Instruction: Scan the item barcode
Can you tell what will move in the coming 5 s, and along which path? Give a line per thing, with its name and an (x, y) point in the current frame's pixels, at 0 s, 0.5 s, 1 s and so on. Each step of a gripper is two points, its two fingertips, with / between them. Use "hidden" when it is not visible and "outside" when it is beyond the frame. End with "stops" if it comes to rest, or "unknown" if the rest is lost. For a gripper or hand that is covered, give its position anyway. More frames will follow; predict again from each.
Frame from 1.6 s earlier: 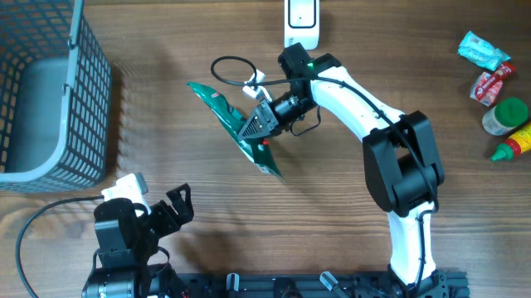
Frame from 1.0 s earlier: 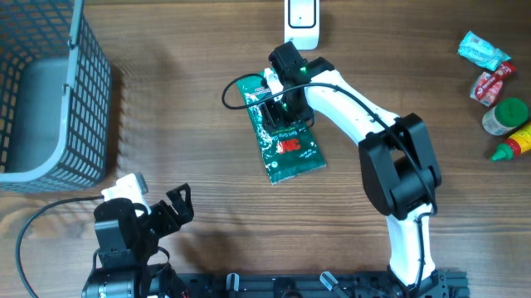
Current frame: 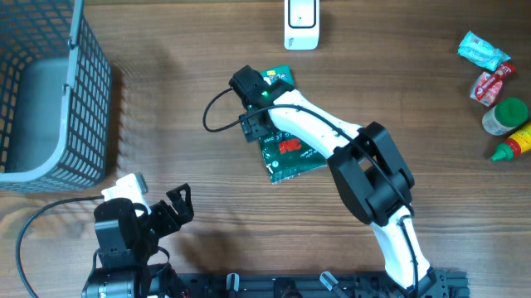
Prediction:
green 3M gloves packet: (285, 124) (265, 139) (246, 155) (237, 155) (235, 160) (262, 143) (270, 135) (293, 127) (293, 127) (296, 125) (320, 116)
robot's right gripper: (255, 130)/(286, 118) (277, 134)/(278, 133) (245, 159)/(245, 159) (238, 151)/(239, 151) (233, 165)/(234, 165) (258, 139)/(271, 141) (266, 128)/(284, 131) (279, 114)/(310, 117) (298, 114)/(332, 116) (294, 123)/(314, 121) (314, 128)/(315, 128)

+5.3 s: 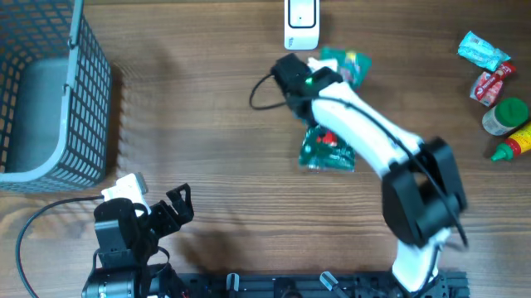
green 3M gloves packet: (334, 111) (295, 74) (264, 81) (245, 154) (241, 186) (231, 179) (215, 160) (205, 117) (220, 110) (242, 163) (242, 163)
robot's right gripper: (336, 103)/(337, 103) (317, 61)/(318, 61) (220, 82)/(221, 80) (245, 179)/(244, 178) (238, 179)/(237, 178) (236, 182)/(235, 180) (221, 171)/(220, 169) (217, 139)/(217, 137) (241, 80)/(247, 74) (258, 152)/(289, 134) (212, 139)/(239, 116)

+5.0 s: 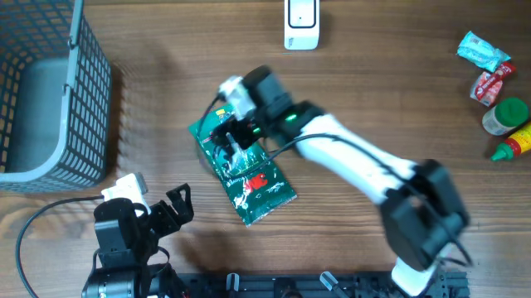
green 3M gloves packet: (242, 163) (242, 163) (265, 155) (288, 147) (311, 139) (294, 154) (272, 167) (258, 173) (255, 167) (261, 153) (280, 127)
robot's right gripper: (212, 139)/(239, 116) (201, 165)/(225, 148) (251, 125)/(252, 125) (264, 114)/(299, 108) (270, 129)/(302, 123) (282, 144)/(284, 143) (252, 158)/(252, 158) (240, 159)/(240, 159) (237, 152)/(237, 153) (249, 140)/(250, 140) (279, 101)/(280, 101)

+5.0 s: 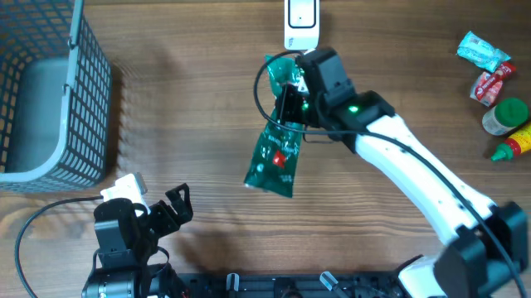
green 3M gloves packet: (280, 127) (280, 80) (295, 58) (307, 68) (379, 55) (451, 60) (485, 70) (457, 95) stops
robot's right gripper: (279, 101)/(280, 101) (279, 57)/(281, 58) (293, 36)/(294, 37) (309, 47)/(310, 47) (378, 32)/(379, 32) (455, 36)/(456, 36) (473, 45)/(490, 43) (447, 22)/(495, 18) (400, 19)/(467, 17) (425, 28)/(500, 29) (459, 45)/outside

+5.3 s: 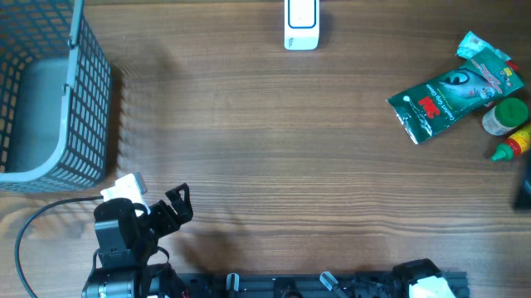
robot's left gripper: (147, 204)/(183, 189) (147, 204)/(184, 189) (147, 204)/(183, 189) (147, 204)/(184, 189) (147, 204)/(183, 189) (147, 204)/(183, 189) (145, 195)/(183, 182) (149, 151)/(193, 158) (148, 157)/(191, 160) stops
robot's right gripper: outside outside (470, 163)/(444, 186) (479, 161)/(444, 176) (437, 144)/(462, 165) (419, 146)/(465, 159) stops

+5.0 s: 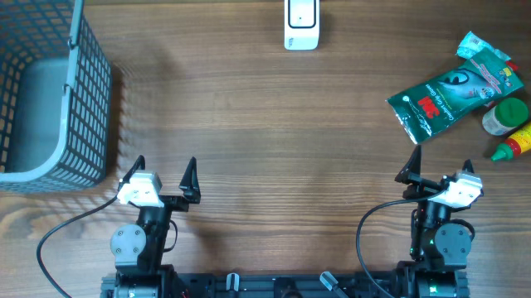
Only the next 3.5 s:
robot's right gripper: (419, 146)/(466, 159) (419, 146)/(466, 159) (409, 147)/(455, 155) (390, 151)/(438, 150) stops

